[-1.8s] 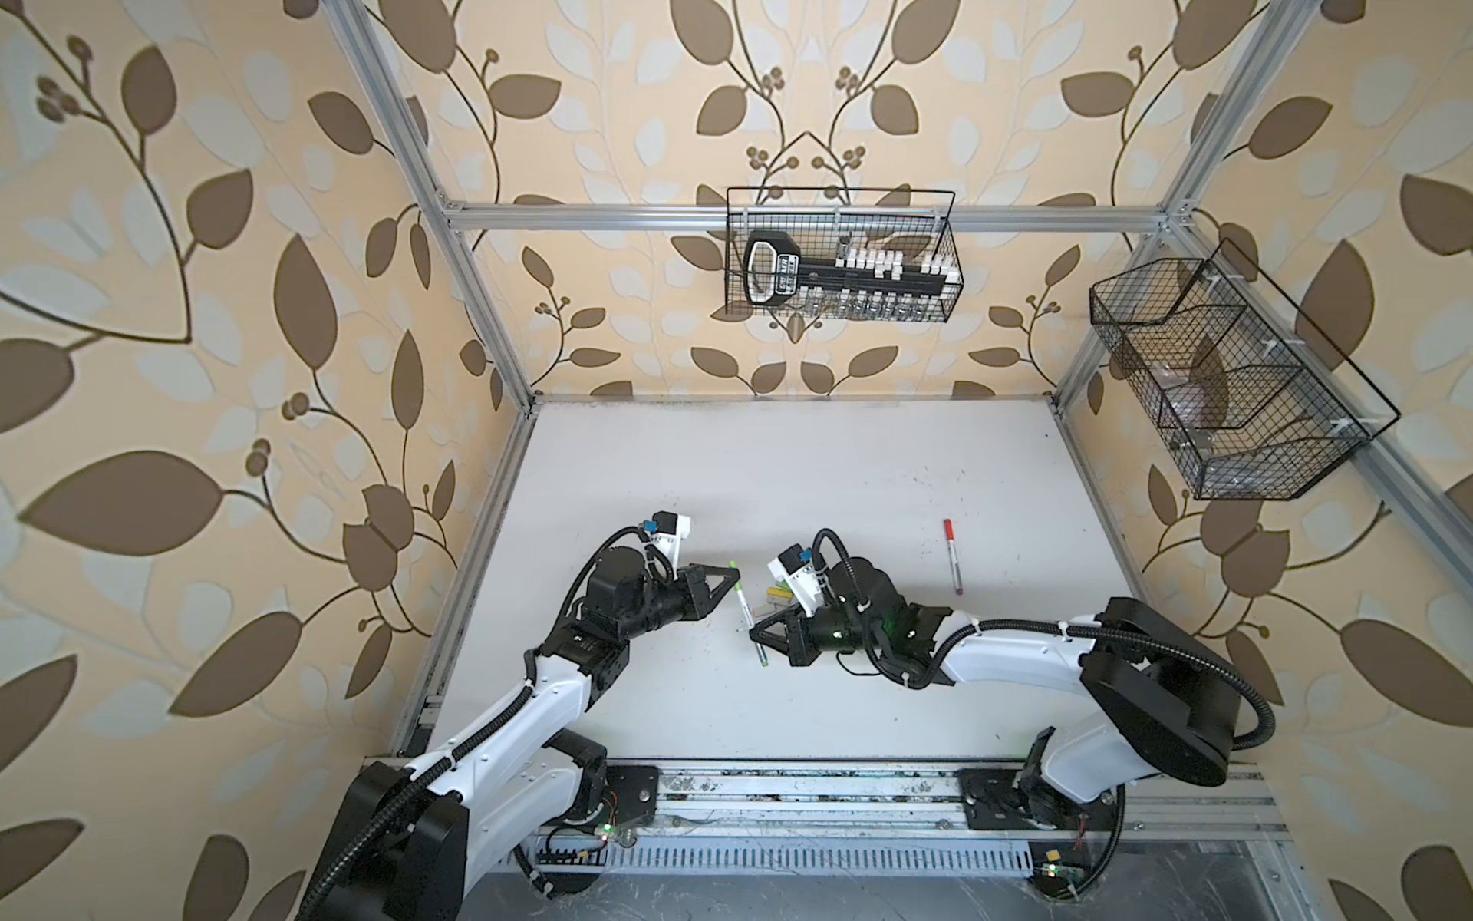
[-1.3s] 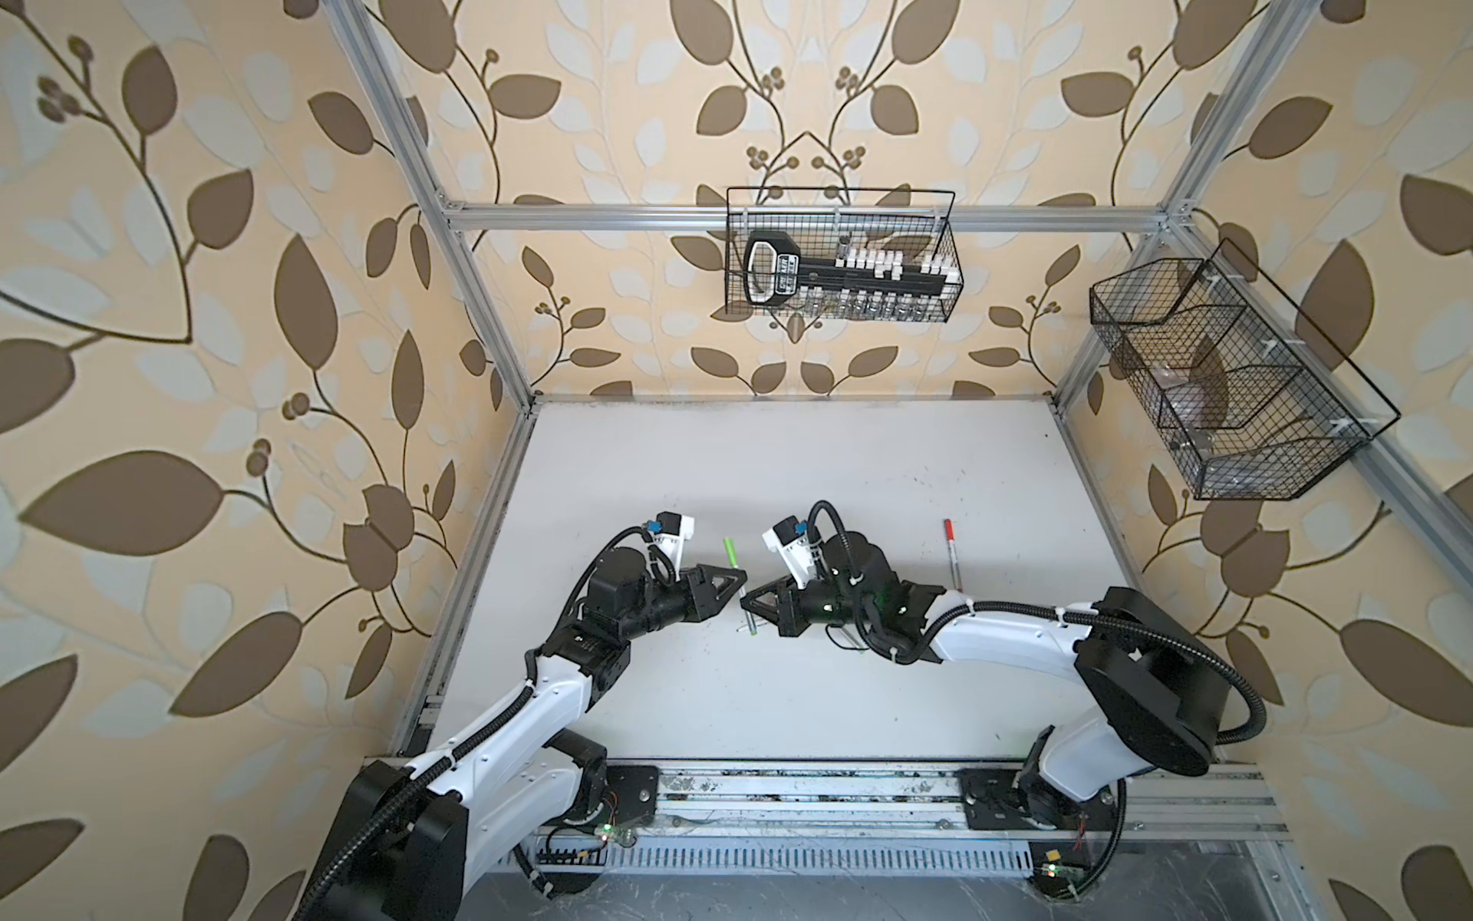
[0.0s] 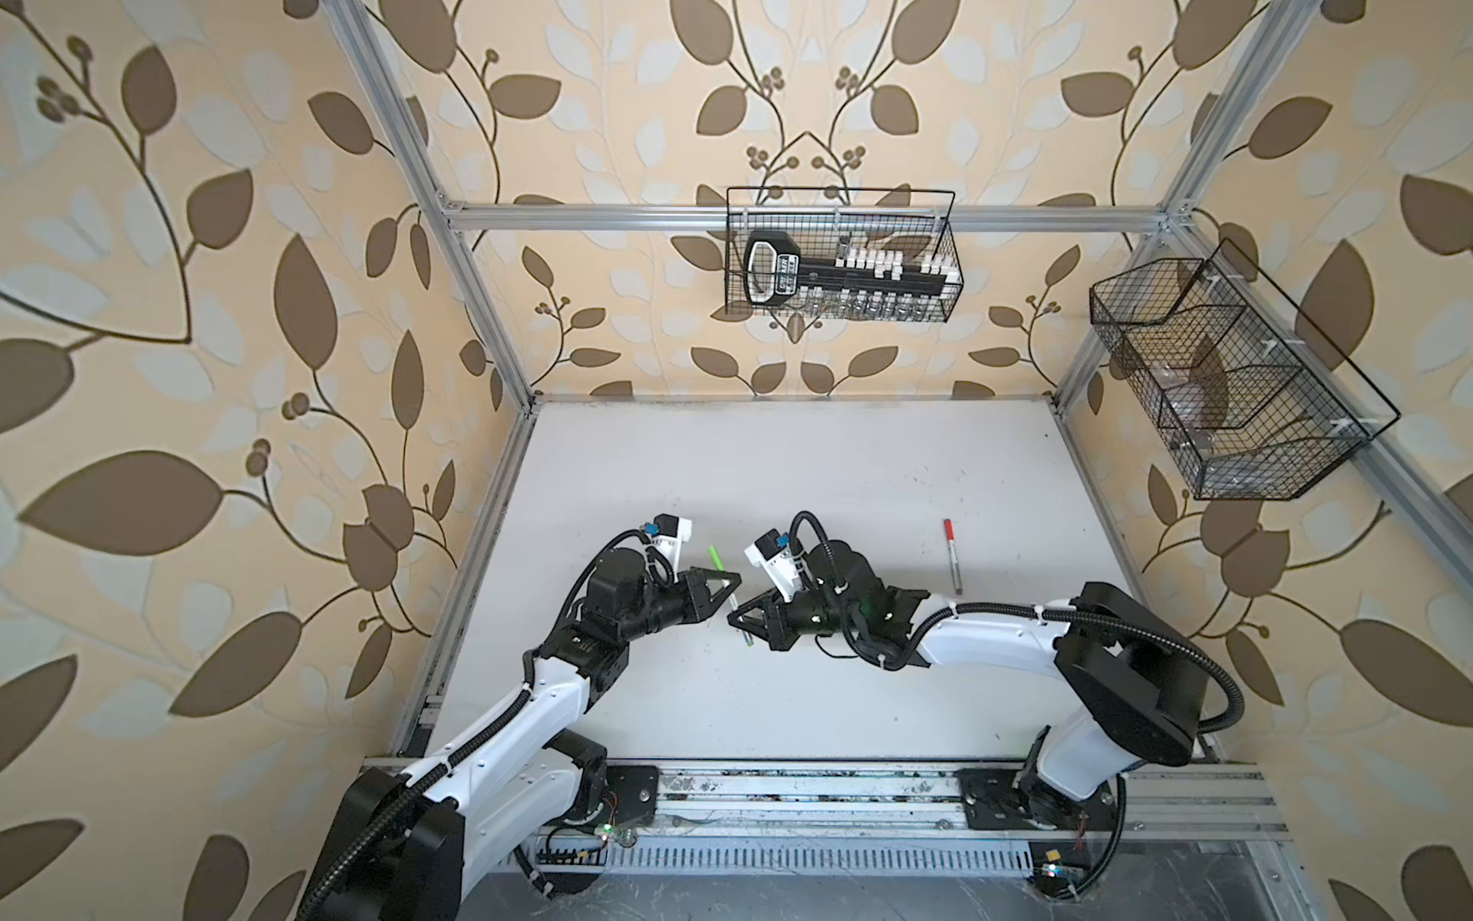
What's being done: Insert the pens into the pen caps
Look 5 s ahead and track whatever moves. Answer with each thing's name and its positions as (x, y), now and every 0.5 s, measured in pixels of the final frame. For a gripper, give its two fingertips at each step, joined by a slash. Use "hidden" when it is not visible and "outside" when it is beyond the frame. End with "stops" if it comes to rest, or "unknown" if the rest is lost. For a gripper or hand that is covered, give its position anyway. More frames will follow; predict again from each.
white pen with green tip: (734, 606) (738, 609) (744, 614) (748, 615) (749, 596) (765, 575) (836, 561) (904, 553) (930, 559) hidden (921, 560)
green pen cap: (716, 560) (718, 565) (724, 568) (729, 571) (733, 554) (751, 534) (826, 524) (898, 518) (921, 525) hidden (909, 530)
robot's left gripper: (736, 579)/(739, 579) (719, 569)/(744, 564) (723, 557)/(738, 555) (736, 563)/(740, 563) (741, 539)/(744, 539) (749, 532)/(753, 532) (728, 548)/(760, 546) (702, 563)/(742, 554) (697, 569)/(739, 559) stops
robot's right gripper: (731, 619)/(733, 617) (733, 623)/(735, 621) (740, 628)/(742, 626) (743, 628)/(745, 626) (744, 594)/(746, 592) (749, 592)/(750, 590) (804, 594)/(806, 591) (907, 562)/(911, 562) (931, 561)/(940, 560) (891, 561)/(914, 554) (843, 600)/(858, 591)

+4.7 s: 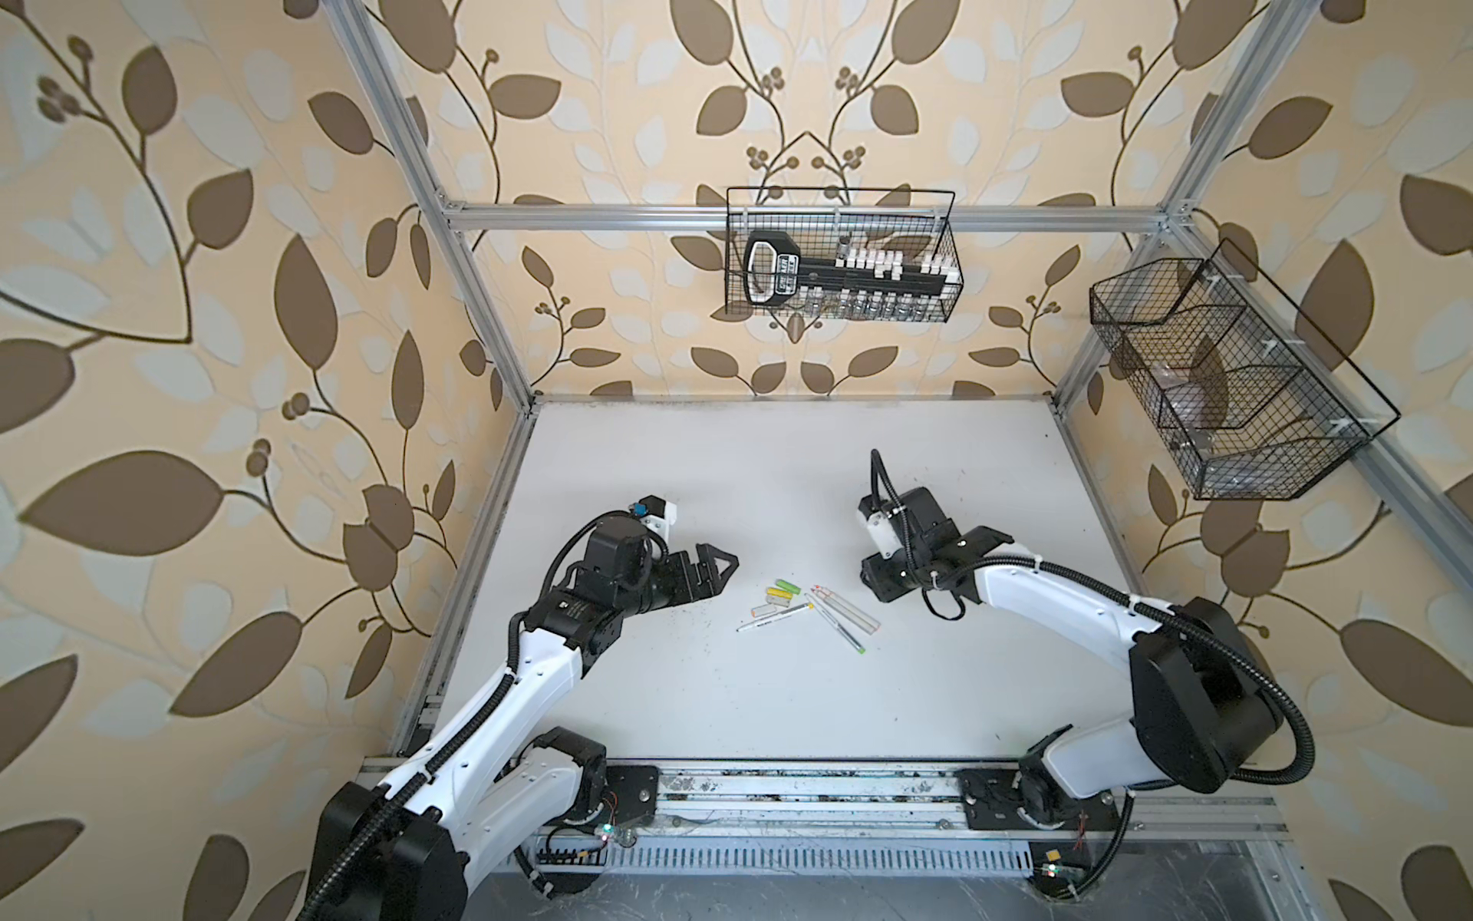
white pen with green tip: (842, 629) (842, 629) (840, 630) (837, 632) (836, 631) (849, 615) (898, 588) stops
robot's left gripper: (692, 574)/(735, 562) (691, 577)/(735, 565) (690, 577)/(735, 565) (690, 577)/(735, 565) (693, 577)/(739, 565) (745, 564)/(785, 567) (773, 567)/(809, 584) (774, 566)/(807, 589) (771, 574)/(799, 594) (775, 580)/(795, 592) (755, 559)/(775, 571)
robot's right gripper: (863, 578)/(885, 568) (837, 607)/(851, 597) (837, 618)/(849, 609) (831, 631)/(844, 620) (828, 631)/(834, 626) (834, 616)/(837, 613) (902, 590)/(906, 589) stops

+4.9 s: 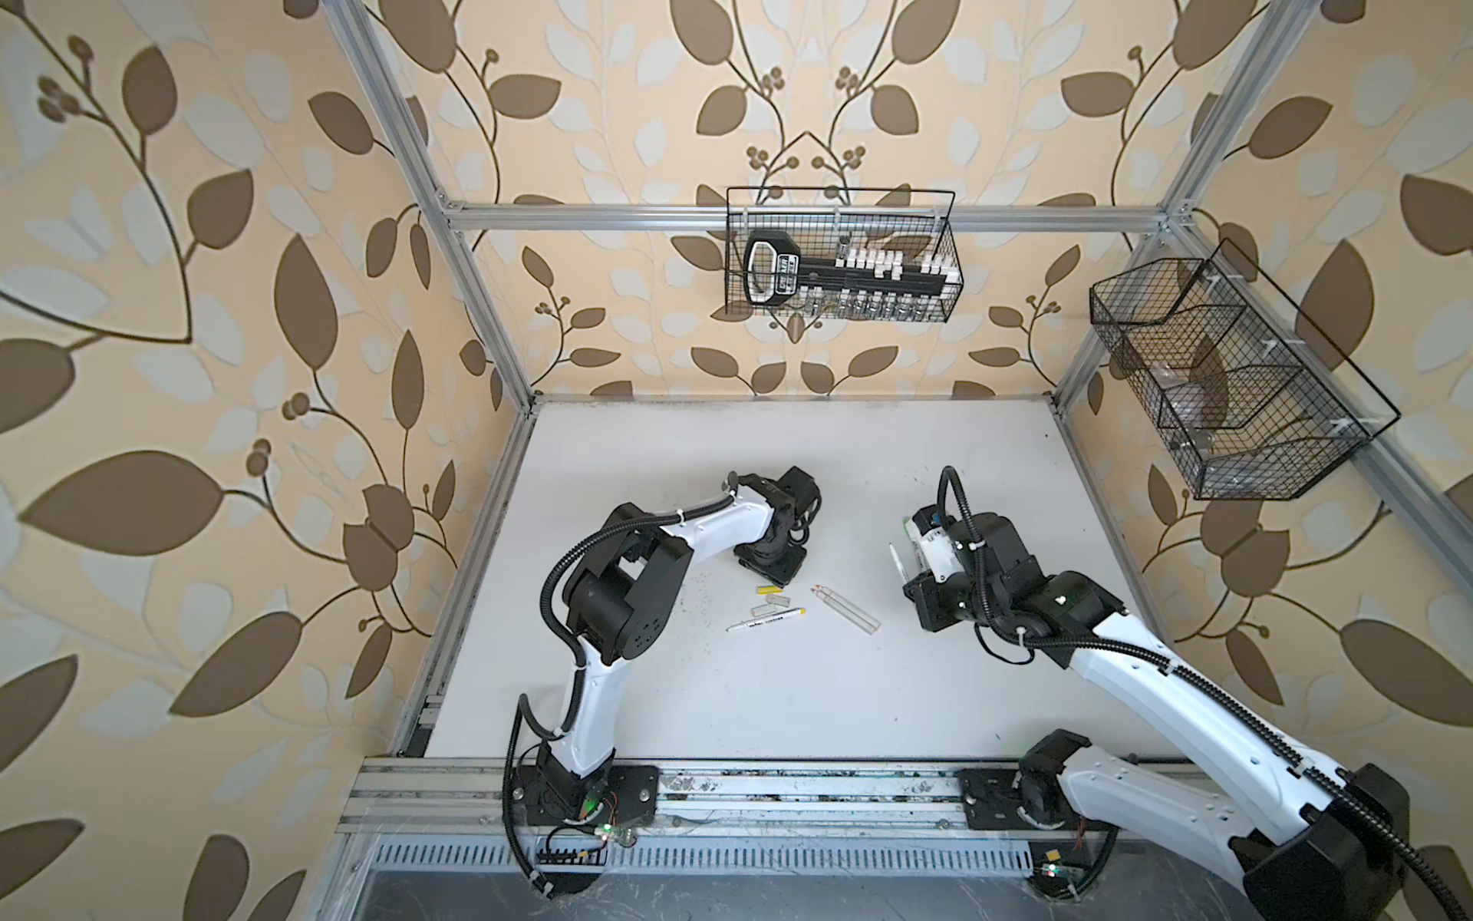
white pen with green tip: (907, 580) (905, 583) (902, 585) (896, 587) (880, 594) (875, 594) stops
robot's left gripper: (763, 569)/(783, 580) (740, 544)/(757, 559) (727, 516)/(757, 538) (725, 550)/(753, 552) (735, 559)/(748, 557) (742, 542)/(751, 541) (741, 552)/(751, 552) (744, 557)/(755, 557) (745, 566)/(755, 567) stops
robot's right gripper: (906, 591)/(909, 590) (904, 592)/(907, 591) (902, 594)/(905, 593) (898, 595)/(901, 594) (879, 601)/(882, 600) stops

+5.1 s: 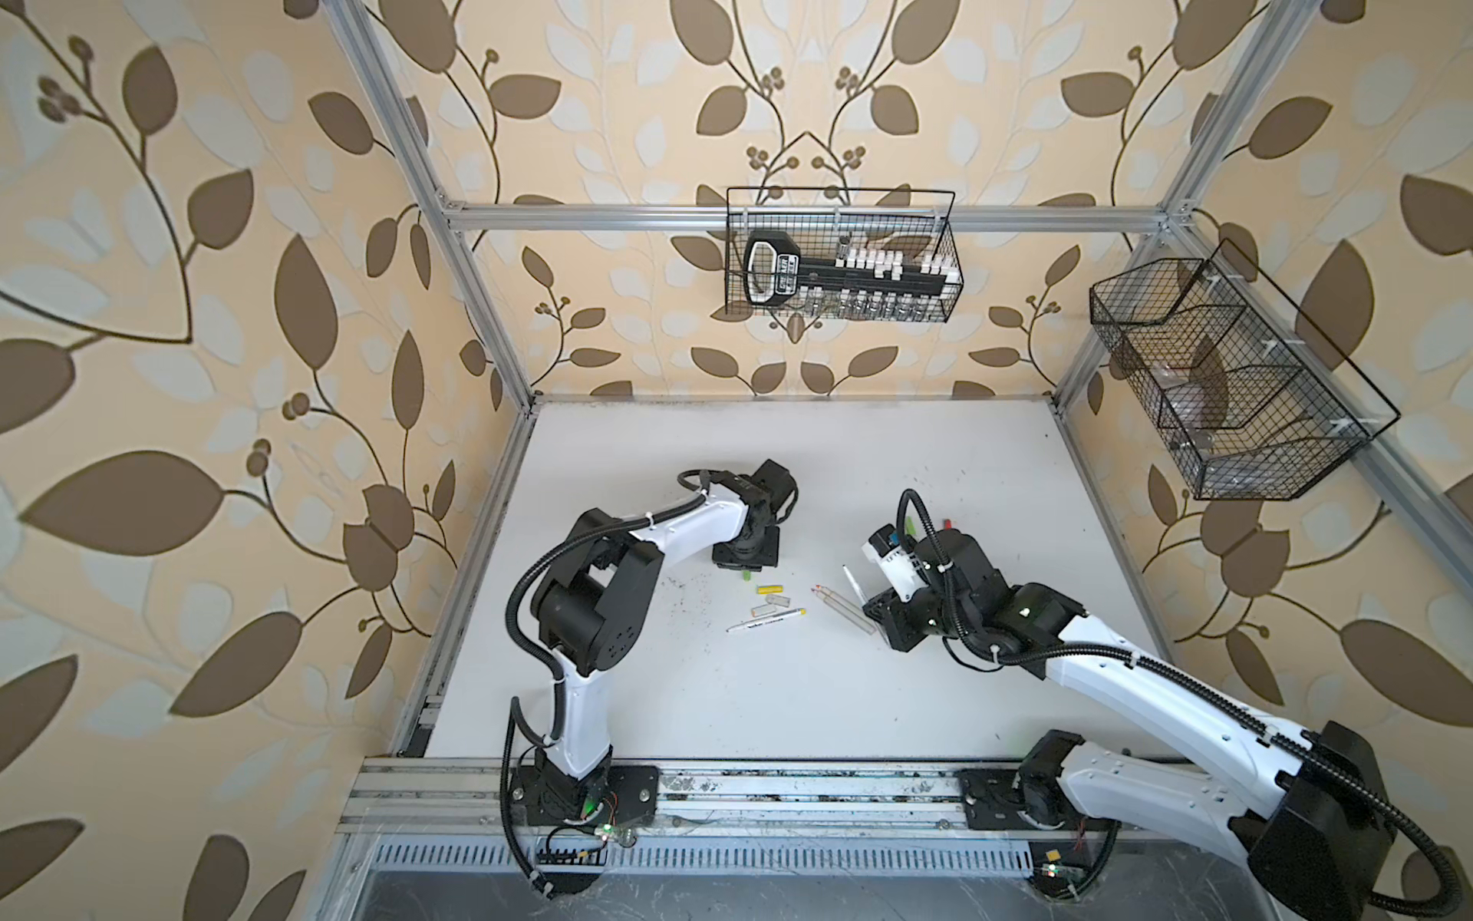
white pen with green tip: (865, 601) (822, 615) (806, 612) (796, 610) (796, 605) (794, 601) (792, 598) (792, 594) (792, 586) (793, 572) (793, 567)
green pen cap: (750, 569) (746, 541) (764, 543) (775, 544) (773, 550) (773, 548) (774, 546) (779, 550) (784, 545) (789, 527) (790, 517)
robot's left gripper: (747, 563)/(751, 563) (747, 532)/(752, 531) (770, 535)/(773, 535) (774, 531)/(778, 530) (772, 539)/(776, 538) (771, 538)/(775, 537) (772, 534)/(775, 533) (773, 539)/(776, 538) (784, 546)/(787, 547) (766, 557)/(805, 571) (785, 574)/(809, 595)
robot's right gripper: (866, 610)/(868, 609) (820, 617)/(822, 616) (794, 613)/(796, 611) (794, 612)/(796, 610) (794, 608)/(796, 607) (791, 602)/(793, 601) (789, 600)/(791, 598) (788, 589)/(790, 588) (790, 591)/(791, 590) (791, 571)/(792, 570) (792, 563)/(793, 562)

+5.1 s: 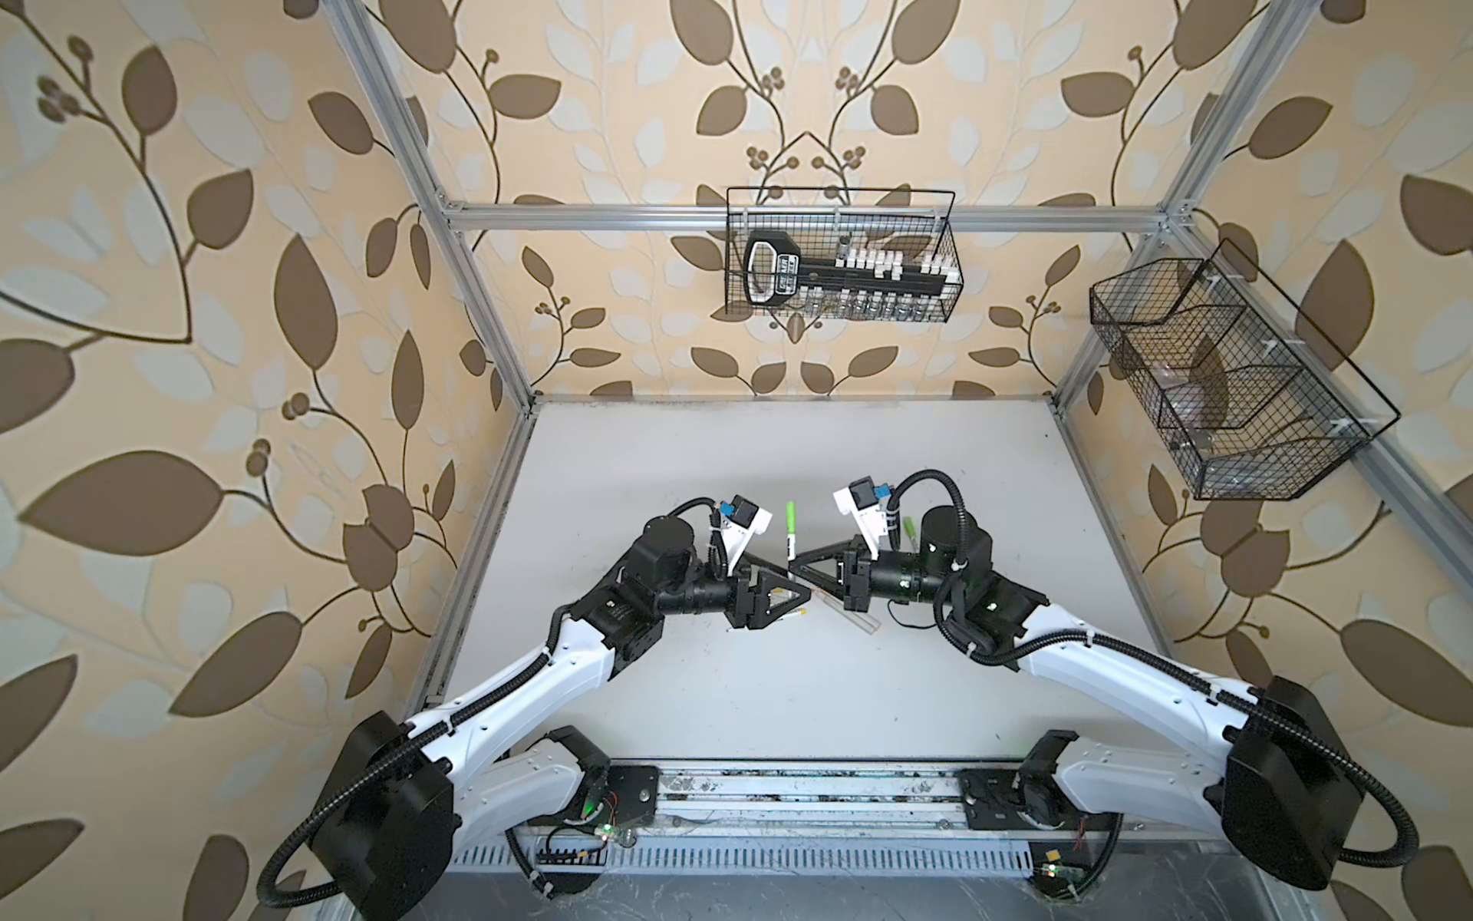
white pen with green tip: (792, 569) (794, 576) (796, 592) (800, 594) (804, 597) (820, 589) (857, 557) (885, 541) (900, 546) (914, 552) (923, 555)
green pen cap: (789, 518) (794, 525) (801, 543) (807, 548) (813, 553) (827, 547) (858, 520) (877, 504) hidden hidden hidden
robot's left gripper: (792, 577)/(809, 593) (807, 591)/(809, 593) (807, 609)/(809, 611) (808, 607)/(810, 610) (812, 604)/(815, 607) (817, 590)/(825, 599) (770, 572)/(803, 611) (760, 576)/(796, 612) (762, 579)/(799, 613) (762, 576)/(800, 608) (734, 601)/(782, 615)
robot's right gripper: (791, 565)/(792, 564) (796, 567)/(801, 559) (799, 530)/(808, 523) (801, 537)/(802, 536) (811, 544)/(812, 543) (821, 534)/(822, 533) (849, 499)/(851, 499) (888, 489)/(891, 489) (924, 509)/(927, 509) (921, 519)/(943, 521) (858, 574)/(895, 564)

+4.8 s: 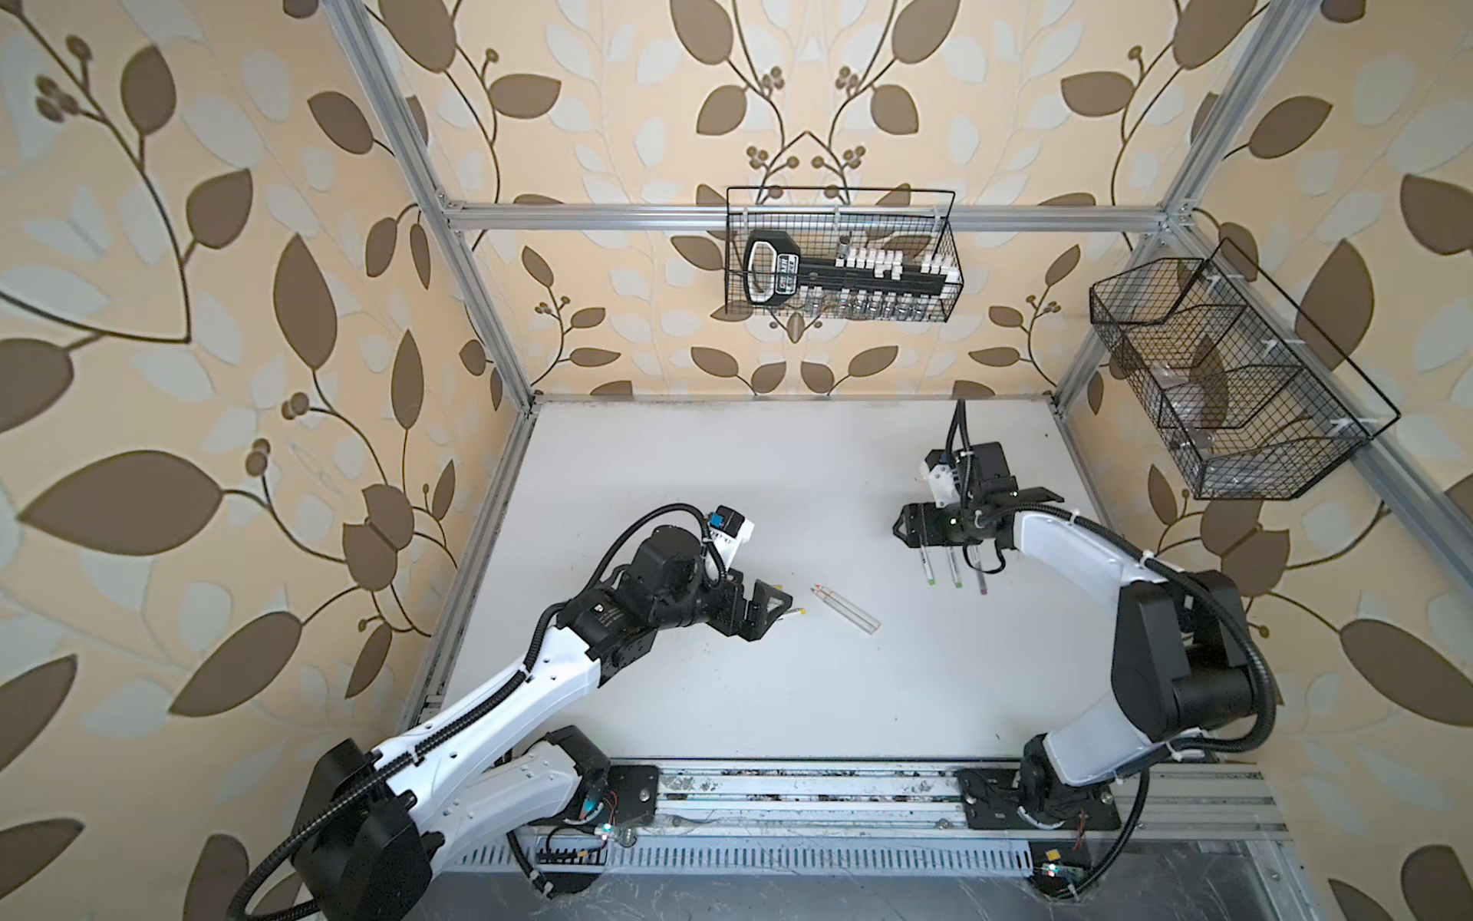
white pen with yellow tip: (766, 622) (766, 627) (765, 632) (764, 638) (770, 651) (839, 586) (877, 551) stops
yellow pen cap: hidden hidden hidden hidden hidden (769, 589) (770, 589) (779, 588) (793, 586) stops
robot's left gripper: (744, 579)/(789, 601) (706, 616)/(758, 618) (666, 605)/(721, 594) (657, 602)/(713, 588) (654, 597)/(708, 580) (697, 595)/(746, 578) (749, 592)/(785, 575) (773, 589)/(807, 571) (800, 562)/(833, 544) (782, 576)/(811, 560) (788, 587)/(816, 570)
robot's right gripper: (895, 530)/(934, 529) (812, 633)/(841, 608) (778, 627)/(803, 600) (781, 644)/(788, 632) (772, 656)/(773, 653) (844, 594)/(845, 593) (881, 566)/(883, 565) stops

